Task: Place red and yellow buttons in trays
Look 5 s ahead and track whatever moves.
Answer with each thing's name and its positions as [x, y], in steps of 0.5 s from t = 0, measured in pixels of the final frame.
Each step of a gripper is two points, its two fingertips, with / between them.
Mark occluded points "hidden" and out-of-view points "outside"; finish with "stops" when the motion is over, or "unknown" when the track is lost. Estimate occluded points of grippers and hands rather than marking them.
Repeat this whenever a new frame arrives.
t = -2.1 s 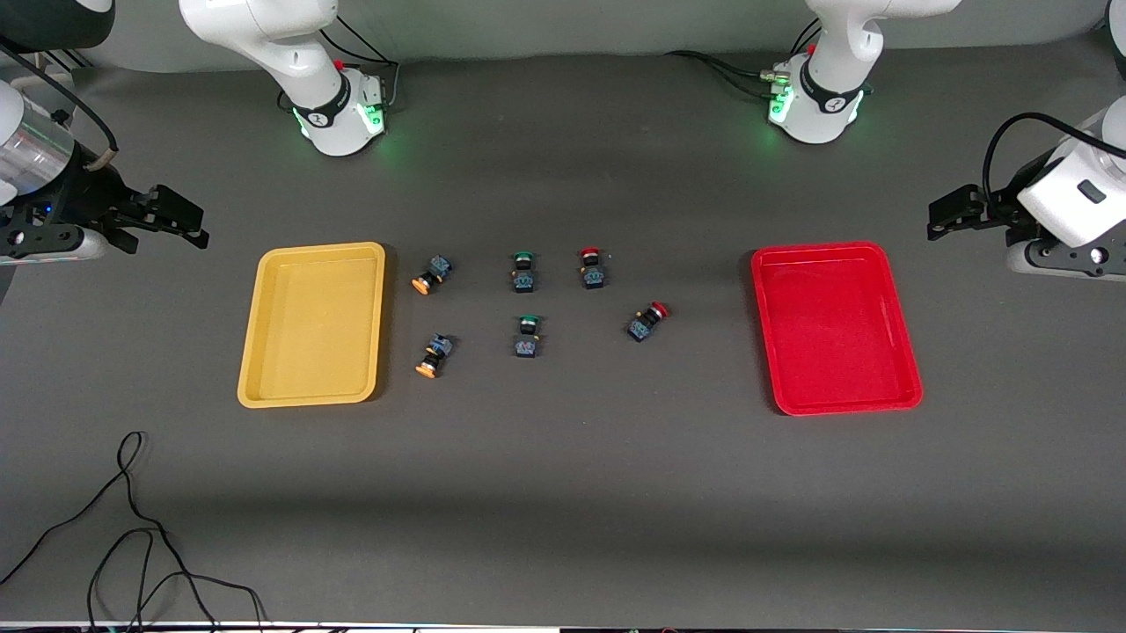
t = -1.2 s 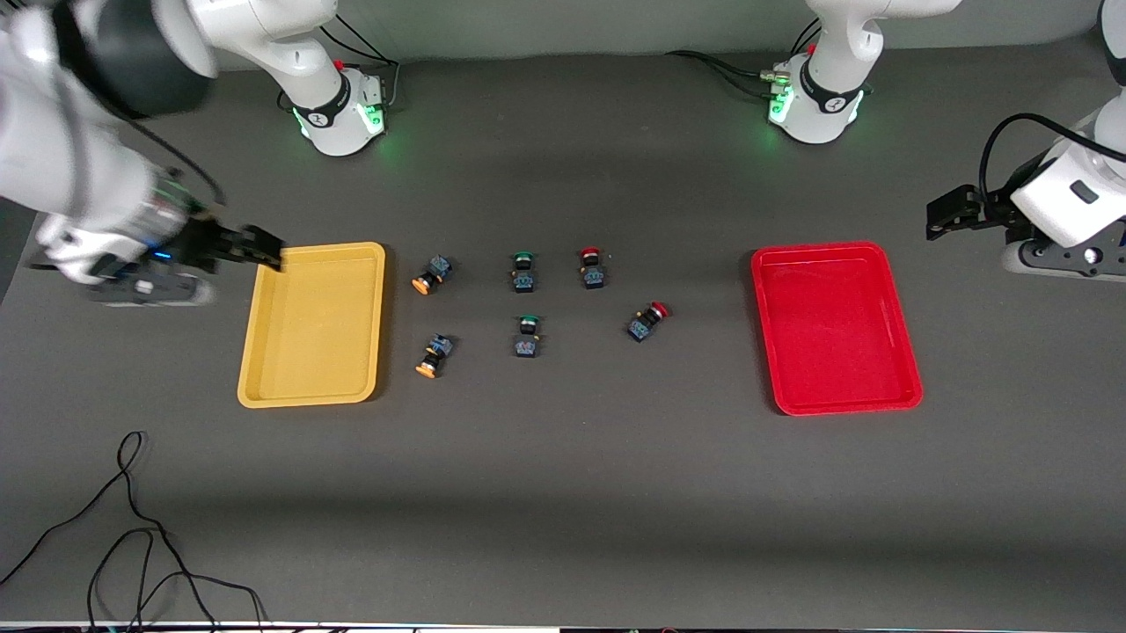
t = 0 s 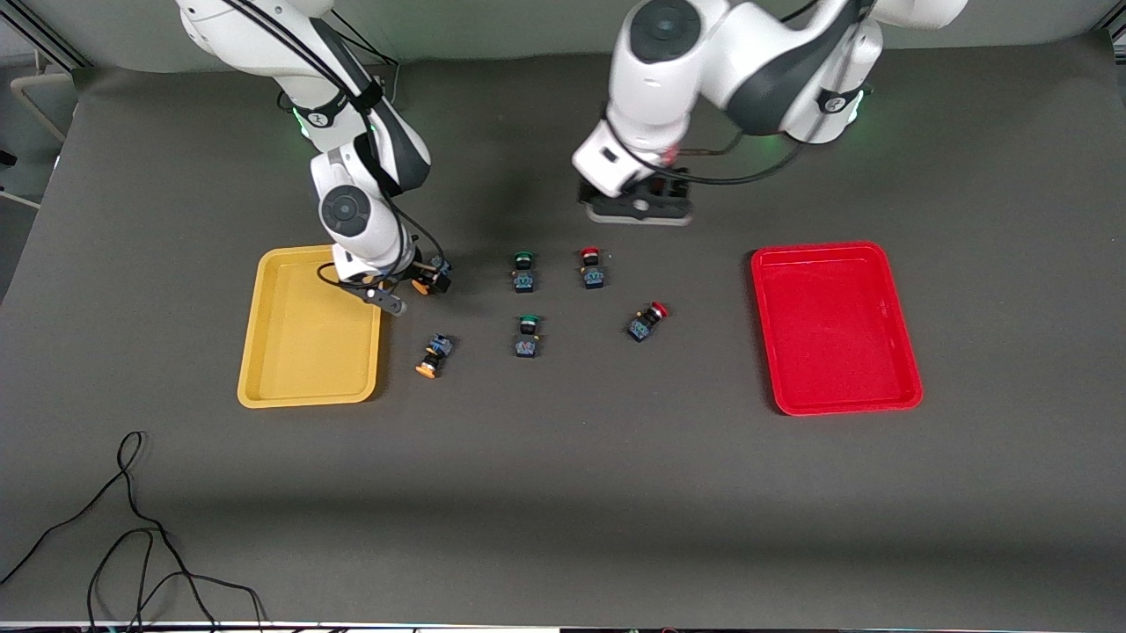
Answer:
yellow push button: [431, 274] [431, 274] [431, 274] [431, 274] [430, 276] [410, 270] [344, 268] [305, 281] [311, 300] [315, 306] hidden
red push button: [593, 267] [593, 267] [593, 267] hidden hidden hidden [785, 285] [789, 295] [798, 315] stops
robot's left gripper: [598, 214]/[655, 215] [566, 222]/[618, 223] [572, 271]/[618, 269] [574, 278]/[616, 272] [585, 280]/[603, 276] [599, 300]/[618, 294] [711, 299]/[733, 296] [798, 314]/[820, 313] [794, 328]/[815, 328] [800, 332]/[852, 333] [710, 319]/[761, 332]
robot's right gripper: [402, 270]/[439, 287] [420, 258]/[457, 276] [419, 259]/[455, 277] [422, 262]/[451, 277] [429, 268]/[445, 276] [420, 260]/[436, 269] [335, 248]/[351, 258] [301, 284]/[318, 293] [307, 295]/[324, 304] [290, 294]/[328, 314] [355, 306]/[397, 330]

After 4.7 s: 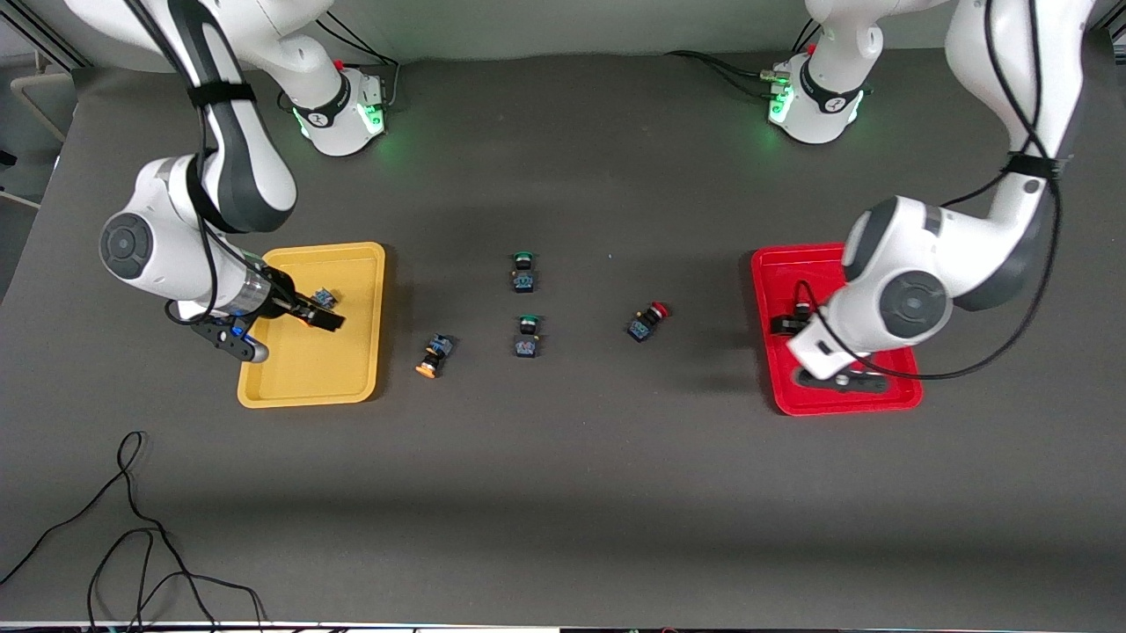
yellow push button: [433, 355] [433, 355] [433, 355] [433, 355] [421, 354] [356, 352] [307, 352] [320, 357] stops
red push button: [647, 320] hidden hidden hidden hidden hidden [801, 330] [860, 334] stops
robot's left gripper: [782, 331]/[836, 335] [667, 308]/[716, 326] [615, 301]/[658, 319] [628, 315]/[664, 328] [631, 322]/[650, 326] [671, 334]/[693, 332] [800, 336]/[823, 328] [852, 339]/[874, 334] [849, 334]/[880, 331] [899, 322]/[959, 319] [933, 264]/[1002, 267]
robot's right gripper: [302, 300]/[340, 322] [388, 315]/[430, 339] [408, 343]/[444, 367] [421, 341]/[449, 359] [431, 344]/[444, 352] [326, 329]/[340, 337] [311, 345]/[324, 352] [317, 347]/[334, 356] [295, 340]/[333, 358] [207, 278]/[261, 285] [155, 233]/[215, 231]

